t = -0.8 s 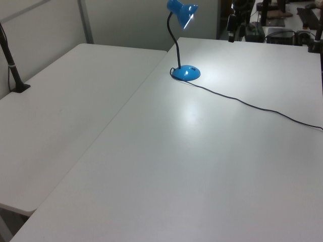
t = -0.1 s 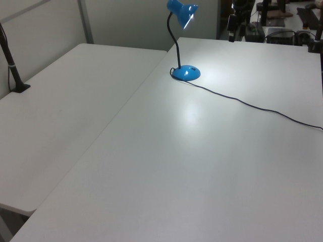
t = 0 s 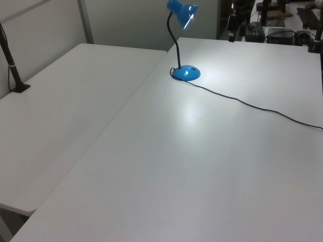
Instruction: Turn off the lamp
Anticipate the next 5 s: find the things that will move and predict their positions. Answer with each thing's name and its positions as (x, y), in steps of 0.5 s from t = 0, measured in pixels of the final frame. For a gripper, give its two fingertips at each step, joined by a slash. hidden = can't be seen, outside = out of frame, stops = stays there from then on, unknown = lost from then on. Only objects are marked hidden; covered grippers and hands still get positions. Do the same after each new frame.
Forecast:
gripper: (241, 36)/(232, 42) (241, 36)/(232, 42) (241, 36)/(232, 42) (241, 36)/(232, 42) (241, 36)/(232, 42) (241, 36)/(232, 42) (233, 40)/(230, 43) (220, 49)/(220, 49) (207, 57)/(207, 57) (202, 60)/(202, 60) (200, 65)/(200, 65)

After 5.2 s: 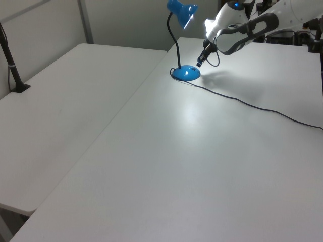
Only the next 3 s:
gripper: (199, 65)/(199, 66) (197, 67)/(197, 67) (195, 68)/(195, 68) (196, 69)/(196, 69) (196, 68)/(196, 68) (218, 51)/(217, 52) (246, 34)/(239, 39)

